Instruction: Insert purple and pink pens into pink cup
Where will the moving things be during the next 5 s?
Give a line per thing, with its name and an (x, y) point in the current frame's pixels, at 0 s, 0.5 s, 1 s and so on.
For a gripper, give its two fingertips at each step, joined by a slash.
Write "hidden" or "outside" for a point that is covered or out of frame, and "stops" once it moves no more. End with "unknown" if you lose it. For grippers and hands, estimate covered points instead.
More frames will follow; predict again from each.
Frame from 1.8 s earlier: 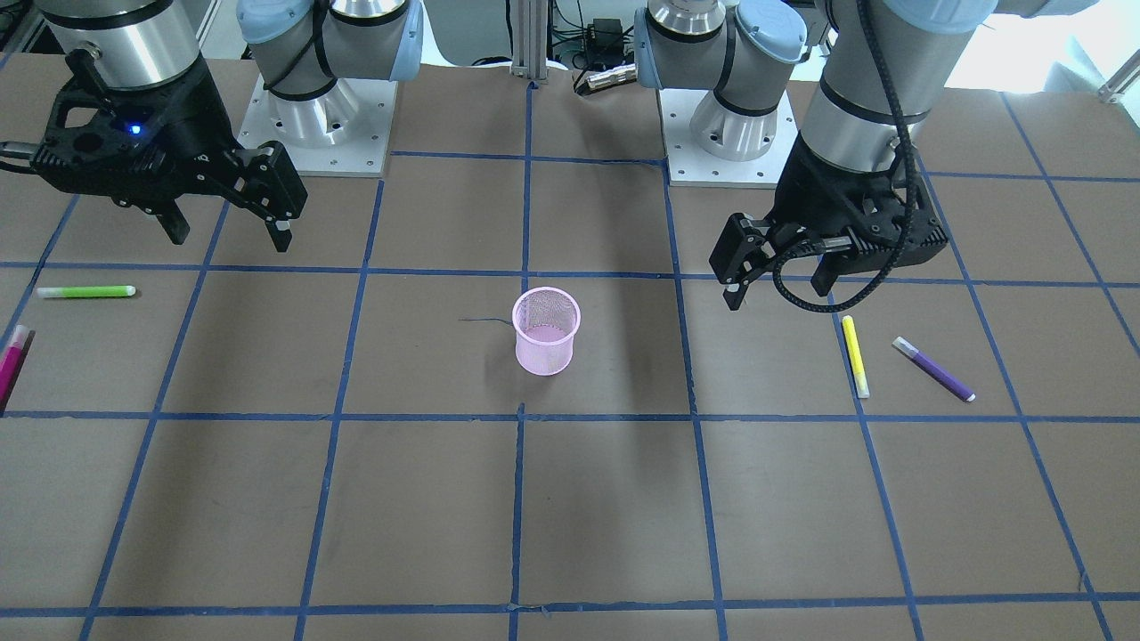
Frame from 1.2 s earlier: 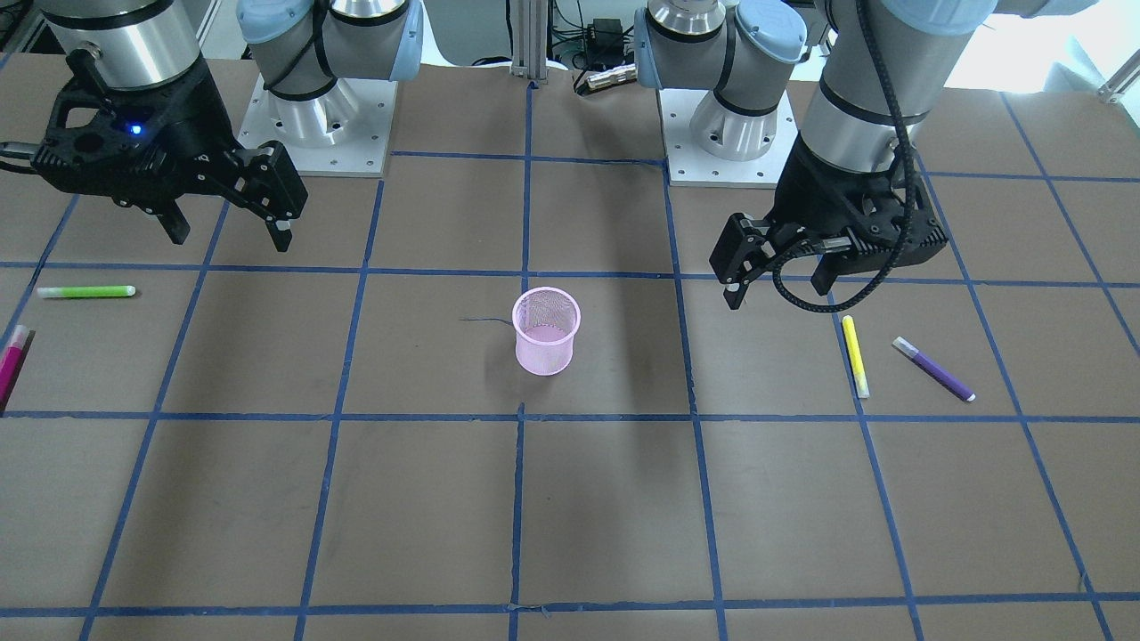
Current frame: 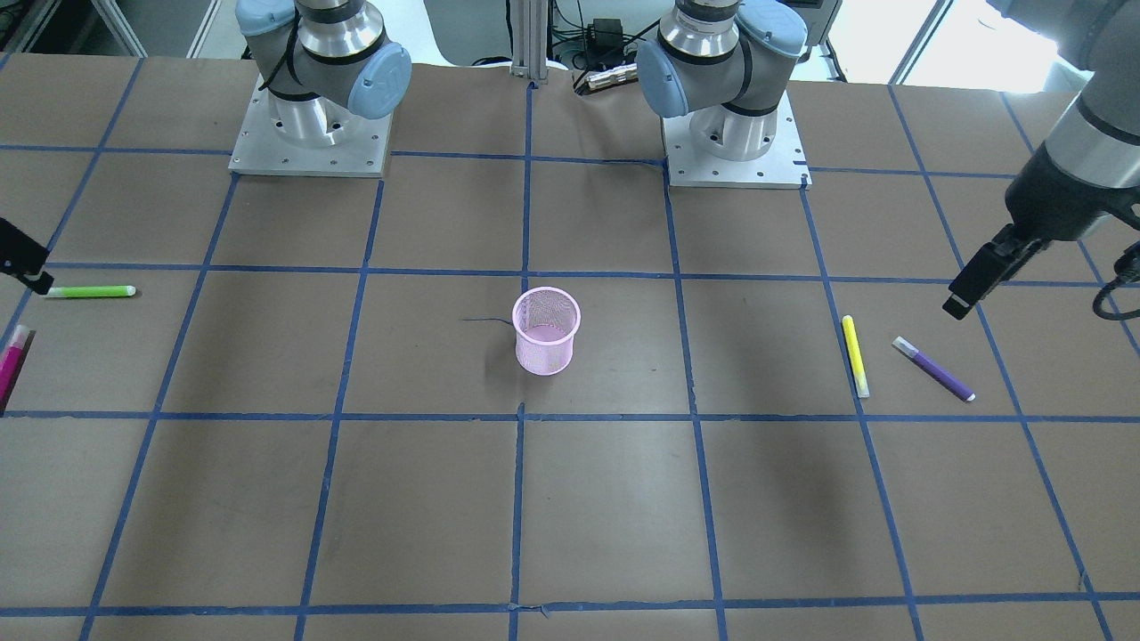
pink pen: (11, 369) (11, 369) (11, 369) (11, 369) (11, 369) hidden hidden (160, 380) (325, 348) (489, 315) (516, 316)
robot's left gripper: (1022, 269)/(979, 311) (1016, 261)/(985, 308) (980, 290)/(954, 336) (958, 338)/(934, 381) (941, 349)/(920, 393) (954, 355)/(933, 398) (964, 363)/(946, 403) (959, 371)/(946, 400) (952, 383)/(949, 390) (961, 386)/(959, 391) (986, 389)/(984, 394)
robot's right gripper: (25, 309)/outside outside (19, 388)/outside (20, 390)/outside (11, 392)/outside outside outside (226, 387)/(208, 389) (444, 351)/(428, 353) (527, 329)/(512, 330) (553, 336)/(539, 336)

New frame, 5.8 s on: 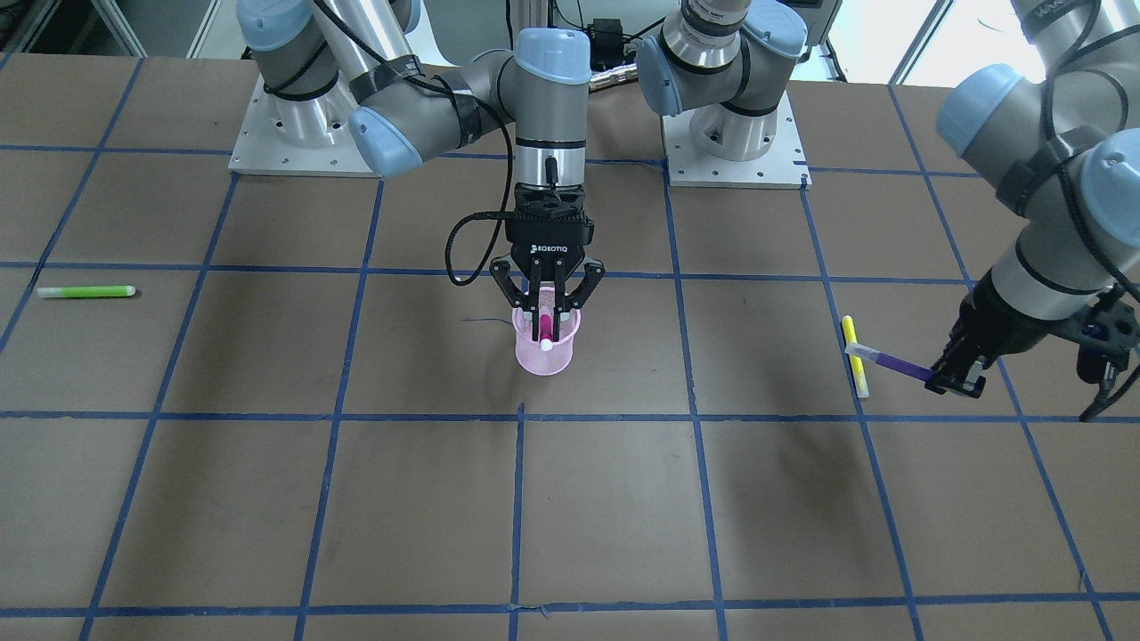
purple pen: (900, 365) (801, 348) (702, 332) (639, 316) (608, 302) (586, 295) (579, 304) (572, 309) (565, 314) stops
robot's left gripper: (917, 375)/(915, 381) (836, 351)/(834, 357) (745, 341)/(744, 348) (650, 315)/(648, 321) (618, 295)/(616, 301) (616, 294)/(615, 300) (611, 302)/(610, 308) (606, 308)/(605, 314) (605, 307)/(604, 315) (601, 272)/(594, 330) (634, 241)/(600, 301)
robot's right gripper: (548, 336)/(532, 335) (559, 338)/(492, 335) (441, 361)/(365, 354) (345, 281)/(253, 273) (311, 229)/(213, 228) (309, 237)/(211, 239) stops

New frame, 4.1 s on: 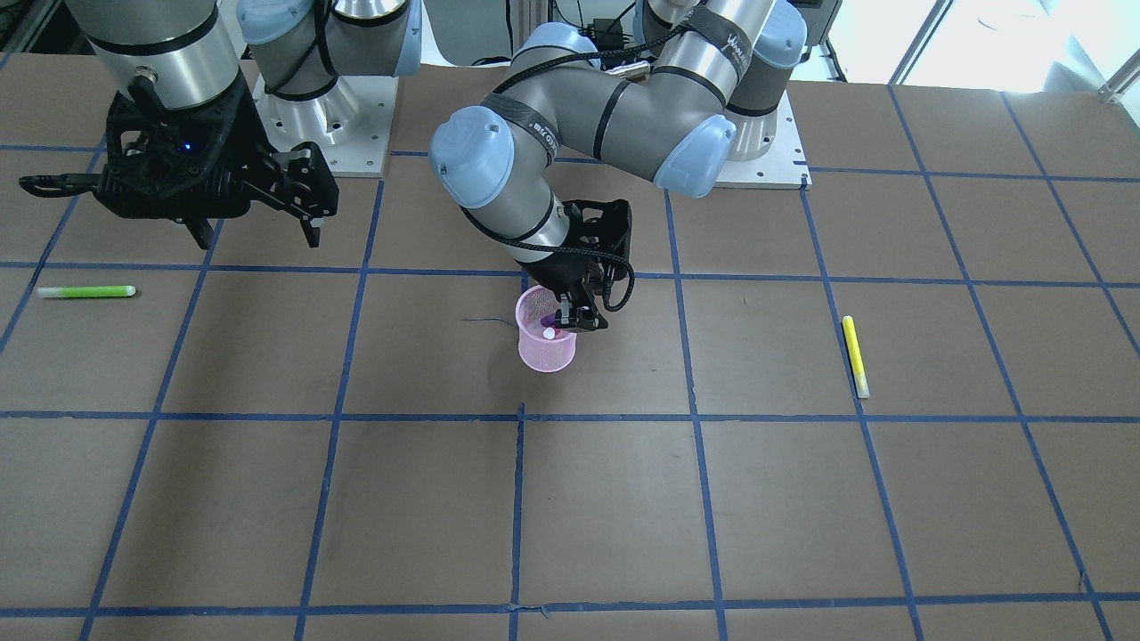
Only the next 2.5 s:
robot's left gripper: (605, 302)/(603, 319) (600, 266)/(589, 327) (656, 236)/(612, 291) (788, 214)/(716, 243) (827, 245)/(748, 261) (822, 254)/(743, 267)
robot's right gripper: (311, 239)/(213, 240) (312, 239)/(215, 241) (312, 239)/(215, 241) (311, 240)/(213, 241) (290, 237)/(192, 237) (289, 225)/(189, 224)

